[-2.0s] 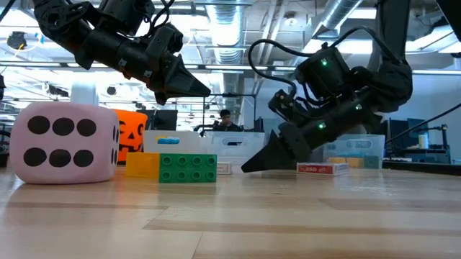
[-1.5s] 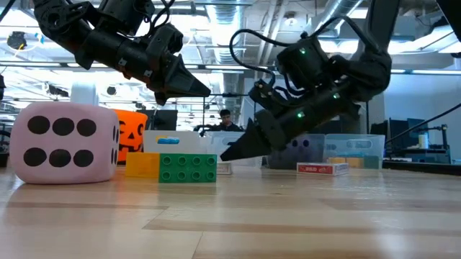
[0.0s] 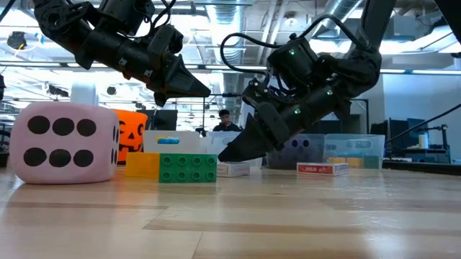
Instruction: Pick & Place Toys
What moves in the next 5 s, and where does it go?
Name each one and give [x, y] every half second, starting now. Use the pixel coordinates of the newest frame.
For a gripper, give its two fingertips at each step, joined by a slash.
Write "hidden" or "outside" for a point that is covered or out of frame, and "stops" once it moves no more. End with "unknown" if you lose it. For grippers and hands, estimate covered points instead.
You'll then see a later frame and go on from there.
white playing card box: [231, 169] [232, 169] [233, 169] [234, 169] [236, 170] [229, 169] [222, 169] [219, 168] [210, 168] hidden hidden
robot's left gripper: [210, 94]/[210, 94] [210, 94]/[210, 94] [210, 94]/[210, 94] [210, 94]/[210, 94] [210, 94]/[210, 94] [208, 97]/[208, 97] [208, 97]/[208, 97] [208, 97]/[208, 97] [197, 115]/[197, 115] [200, 160]/[200, 160] [188, 161]/[188, 161]
robot's right gripper: [219, 158]/[225, 162] [216, 156]/[223, 159] [218, 161]/[230, 161] [220, 163]/[229, 165] [229, 175]/[241, 172] [229, 169]/[246, 164] [225, 168]/[241, 159] [210, 153]/[228, 145] [215, 161]/[230, 152] [227, 175]/[238, 163] [231, 181]/[232, 174]

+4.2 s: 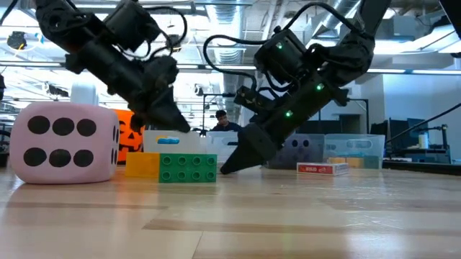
yellow toy brick: [147, 165] [147, 165] [144, 165] [139, 165] stops
robot's left gripper: [190, 130]/[190, 130] [203, 167]/[203, 167] [181, 155]/[181, 155] [183, 154]/[183, 154] [193, 146]/[193, 146] [196, 144]/[196, 144] [199, 141]/[199, 141] stops
robot's right gripper: [223, 171]/[234, 160] [228, 177]/[236, 166] [232, 180]/[230, 175] [226, 177]/[233, 171] [220, 170]/[230, 163] [218, 168]/[227, 167] [208, 154]/[220, 160] [199, 145]/[217, 150] [203, 152]/[220, 155] stops

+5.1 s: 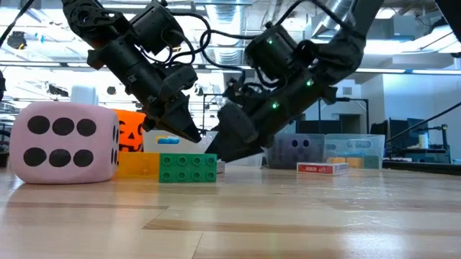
large pink foam die: [64, 143] [64, 143] [64, 143] [64, 143] [64, 143] [64, 143] [64, 143] [64, 143] [75, 143] [131, 144] [195, 146]
white playing card box: [205, 168] [200, 168] [237, 146] [242, 146] [238, 150] [234, 155] [233, 156] [233, 156] [233, 156] [233, 156] hidden
dark green toy brick: [187, 168] [171, 168] [171, 168] [171, 168] [171, 168] [171, 168] [171, 168] [171, 168] [178, 168] [217, 169] [269, 172]
yellow toy brick: [138, 165] [135, 165] [135, 165] [135, 165] [135, 165] [135, 165] [135, 165] [135, 165] [140, 165] [164, 165] [178, 165]
robot's left gripper: [199, 141]/[199, 141] [199, 141]/[199, 140] [205, 105]/[205, 105] [191, 35]/[191, 34] [190, 41]/[190, 41] [185, 48]/[185, 45] [182, 64]/[182, 56] [139, 58]/[139, 58] outside [88, 138]/[88, 138] [140, 134]/[140, 134]
robot's right gripper: [204, 160]/[222, 161] [180, 185]/[201, 180] [230, 159]/[240, 151] [253, 113]/[266, 108] [238, 133]/[254, 132] [238, 103]/[246, 105] [248, 74]/[243, 82] [259, 111]/[247, 112] [242, 109]/[235, 110] [244, 111]/[237, 113] [255, 116]/[247, 118]

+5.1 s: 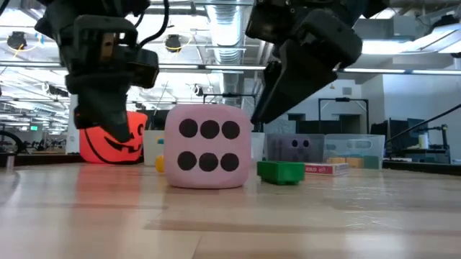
large pink foam die: [208, 146] [208, 146] [208, 146] [208, 146] [208, 146] [204, 146] stops
robot's left gripper: [128, 140]/[128, 140] [135, 136]/[135, 136] [156, 131]/[156, 131] [170, 125]/[170, 125] [172, 124]/[172, 124] [180, 116]/[180, 116] [176, 115]/[176, 115] [132, 124]/[132, 124] [152, 153]/[152, 153] [169, 161]/[169, 161] [172, 160]/[172, 160]
robot's right gripper: [262, 120]/[252, 123] [279, 135]/[270, 135] [279, 98]/[272, 113] [262, 98]/[253, 114] [284, 118]/[264, 131] [270, 103]/[253, 119] [240, 122]/[230, 132] [233, 124]/[226, 134] [231, 124]/[225, 133] [231, 121]/[225, 132] [228, 125]/[226, 138]

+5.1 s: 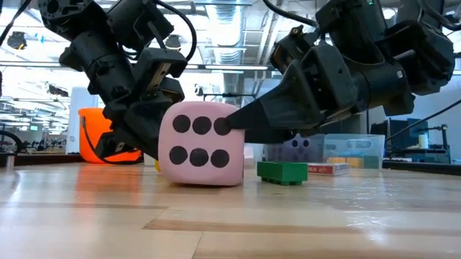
large pink foam die: [202, 144] [201, 145] [215, 57] [272, 76] [254, 76] [277, 73] [298, 58] [308, 49] [275, 64] [274, 96] [283, 114]
robot's left gripper: [173, 160]/[173, 160] [153, 153]/[153, 153] [155, 68]/[155, 68] [159, 64]/[159, 64] [161, 77]/[161, 77] stops
robot's right gripper: [227, 125]/[226, 139] [225, 125]/[226, 137] [227, 42]/[236, 61] [269, 67]/[286, 71] [267, 62]/[264, 74] [291, 53]/[277, 80] [310, 30]/[289, 70] [327, 12]/[299, 59] [283, 47]/[272, 75] [280, 87]/[286, 99] [285, 104]/[295, 109]

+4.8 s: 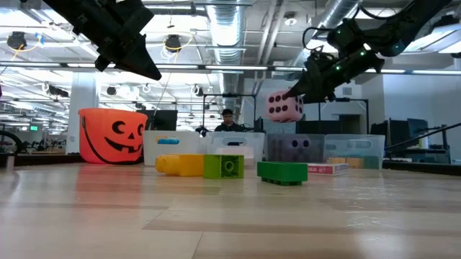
large pink foam die: [285, 106] [279, 126] [280, 127] [281, 126] [282, 126] [285, 118] [290, 118] [290, 130] [286, 127] [282, 121] [277, 115]
white playing card box: [233, 156] [233, 156] [233, 156] [231, 156] [229, 156] [228, 156] [228, 156] [228, 156] [225, 156] [221, 156] [218, 156]
dark gray translucent bin: [295, 151] [295, 151] [295, 151] [293, 151] [292, 151] [291, 150] [291, 150] [289, 151] [287, 151] stops
clear plastic bin: [235, 150] [235, 150] [235, 150] [233, 150] [230, 150] [229, 150] [229, 150] [229, 150] [226, 150] [222, 150] [218, 150]
white plastic bin: [172, 148] [172, 148] [172, 148] [172, 148] [172, 148] [171, 148] [171, 148] [171, 148] [168, 148] [164, 148] [160, 148]
red playing card box: [323, 169] [323, 169] [323, 169] [323, 169] [323, 169] [323, 169] [323, 169] [323, 169] [325, 169] [329, 170] [332, 170]
robot's right gripper: [287, 96]/[295, 102] [280, 118]/[291, 122] [280, 122]/[292, 126] [278, 122]/[291, 129] [279, 126]/[295, 137] [280, 108]/[298, 120] [286, 106]/[304, 116] [284, 137]/[304, 144] [276, 135]/[295, 146] [276, 117]/[292, 128] [276, 120]/[288, 127]

